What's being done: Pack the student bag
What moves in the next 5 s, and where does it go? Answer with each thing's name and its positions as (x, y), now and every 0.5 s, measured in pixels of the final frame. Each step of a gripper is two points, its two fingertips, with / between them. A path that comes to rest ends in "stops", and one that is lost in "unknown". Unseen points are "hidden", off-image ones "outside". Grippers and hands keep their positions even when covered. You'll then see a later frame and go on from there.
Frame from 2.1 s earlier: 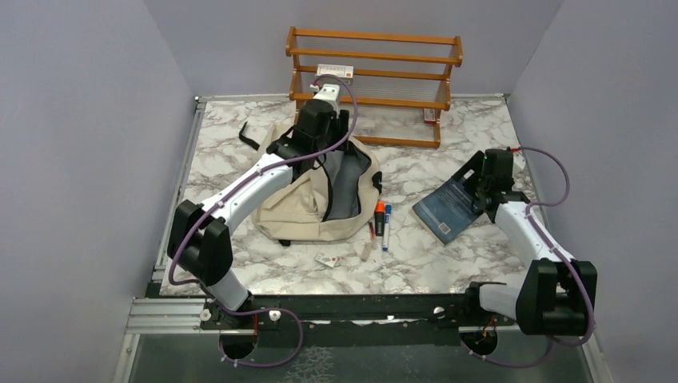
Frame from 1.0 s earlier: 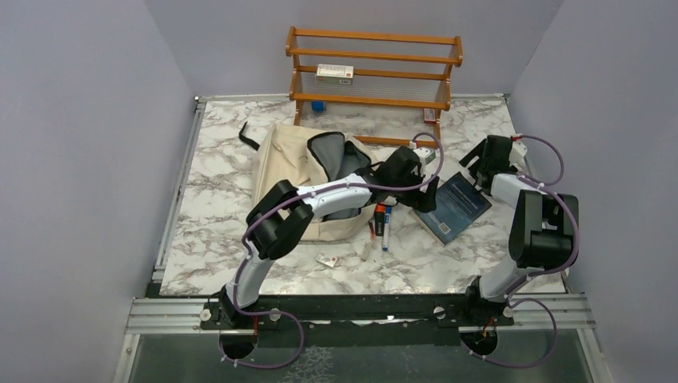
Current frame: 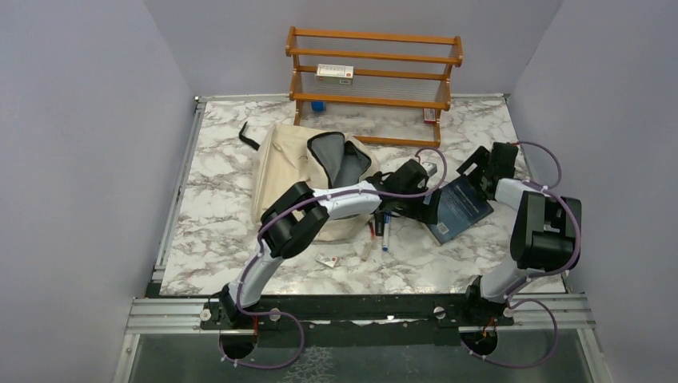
dark blue book: (454, 210) (451, 210) (450, 210) (448, 206) (437, 192) (434, 189) (434, 188) (434, 188) (434, 188) (434, 188) (429, 184)
robot's left gripper: (412, 213)/(435, 221) (397, 162)/(420, 174) (415, 177)/(432, 194) (421, 182)/(437, 197) (410, 182)/(426, 196) (402, 168)/(422, 180) (403, 170)/(420, 181) (412, 179)/(418, 183) (411, 179)/(411, 179) (409, 179)/(409, 179) (404, 175)/(404, 175)
robot's right gripper: (459, 169)/(477, 186) (474, 173)/(490, 195) (465, 200)/(479, 223) (452, 204)/(465, 226) (436, 189)/(452, 204) (447, 189)/(464, 206) (446, 196)/(462, 215) (445, 194)/(460, 213) (441, 189)/(455, 208) (440, 185)/(452, 205) (436, 184)/(444, 200)

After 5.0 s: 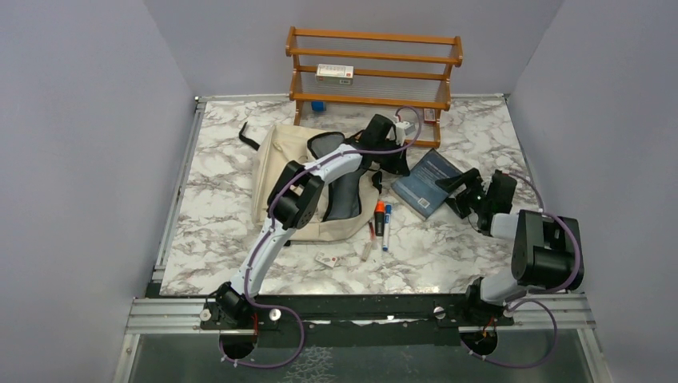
dark blue book: (429, 184) (426, 183) (426, 182) (427, 179) (431, 174) (448, 158) (407, 147) (379, 156) (366, 176) (362, 180) (364, 175)
robot's left gripper: (405, 175)/(405, 175) (403, 173)/(403, 173) (404, 174)/(404, 174) (405, 174)/(405, 174) (407, 175)/(407, 175) (391, 155)/(402, 160) (339, 84)/(358, 105) (330, 108)/(343, 141) (343, 135)/(349, 166) (351, 146)/(354, 167) (358, 160)/(358, 164)
robot's right gripper: (436, 184)/(444, 200) (427, 190)/(431, 203) (434, 185)/(437, 198) (432, 184)/(432, 189) (434, 185)/(435, 187) (451, 170)/(454, 171) (432, 147)/(435, 147) (387, 172)/(388, 169) (381, 179)/(382, 175) (380, 183)/(380, 179) (382, 176)/(382, 172)

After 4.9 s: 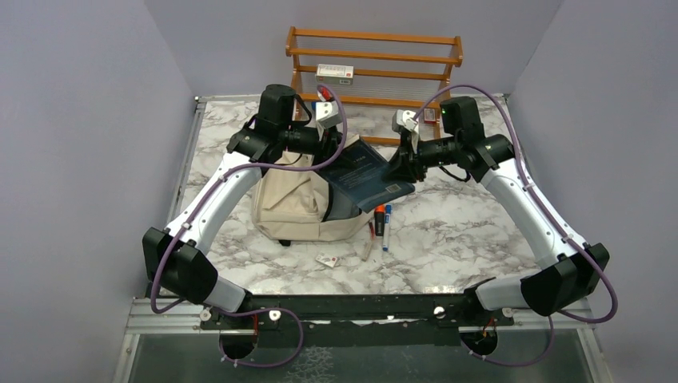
dark blue book: (364, 176) (364, 171) (359, 133) (364, 109) (382, 129) (391, 135) (392, 135) (395, 128) (414, 120) (422, 134) (422, 138)
robot's left gripper: (357, 157)/(358, 165) (359, 157)/(359, 161) (350, 121)/(352, 124) (346, 97)/(347, 100) (363, 112)/(364, 115) (375, 123)/(375, 127) (375, 121)/(375, 125) (367, 115)/(370, 125) (335, 110)/(347, 118) (331, 156)/(347, 166) (326, 161)/(341, 173)
robot's right gripper: (381, 176)/(381, 172) (383, 176)/(386, 161) (416, 137)/(441, 128) (411, 142)/(432, 134) (402, 149)/(411, 131) (402, 158)/(406, 144) (402, 158)/(402, 154) (402, 157)/(402, 155) (417, 148)/(420, 148) (421, 156)/(425, 157) (422, 159)/(425, 159)

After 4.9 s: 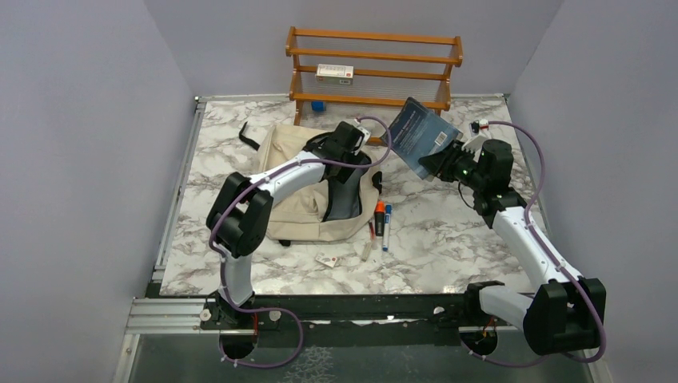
dark blue book: (422, 138) (422, 138) (422, 138) (402, 146) (379, 164) (358, 163) (338, 164) hidden hidden hidden hidden
robot's left gripper: (325, 161)/(341, 173) (327, 165)/(337, 172) (331, 170)/(331, 170) (328, 152)/(328, 152) (330, 150)/(330, 150) (335, 150)/(335, 150) (339, 151)/(339, 151) stops
robot's right gripper: (422, 159)/(425, 159) (422, 159)/(425, 160) (422, 159)/(425, 159) (406, 166)/(408, 167) (387, 179)/(389, 181) (363, 175)/(364, 177) (334, 172)/(335, 173) (308, 179)/(310, 181) (305, 175)/(313, 180) (317, 174)/(331, 180) (341, 170)/(359, 174)

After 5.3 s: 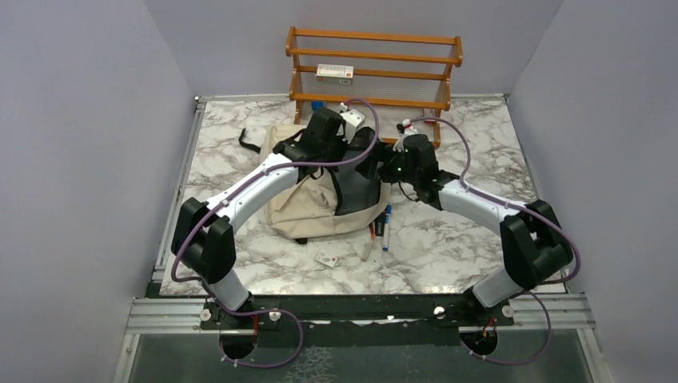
robot's left gripper: (338, 157)/(341, 159) (345, 150)/(356, 157) (314, 150)/(339, 154) (330, 155)/(335, 155) (366, 158)/(372, 160) (347, 150)/(363, 155) (294, 164)/(314, 167) (273, 179)/(294, 179) (262, 179)/(283, 176) (263, 170)/(283, 168) (291, 151)/(313, 153)
robot's right gripper: (358, 166)/(378, 169) (381, 167)/(404, 170) (380, 173)/(402, 176) (381, 173)/(404, 175) (385, 169)/(408, 172) (391, 171)/(414, 174) (385, 172)/(409, 173) (369, 175)/(390, 175) (365, 192)/(374, 192) (359, 209)/(366, 207) (378, 182)/(398, 177)

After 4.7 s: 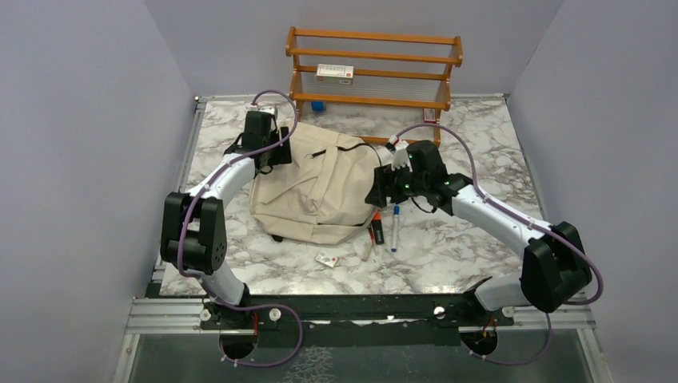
robot's left gripper: (267, 157)/(289, 156) (316, 157)/(338, 164) (317, 165)/(338, 173) (323, 171)/(326, 172) (322, 174)/(323, 174) stops
robot's right gripper: (366, 199)/(382, 193) (381, 175)/(403, 171) (382, 176)/(404, 173) (374, 161)/(387, 160) (347, 137)/(352, 134) (338, 145)/(343, 141) (338, 161)/(344, 155) (335, 159)/(341, 152) (332, 159)/(336, 155) (337, 155)/(337, 155) (345, 148)/(345, 148)

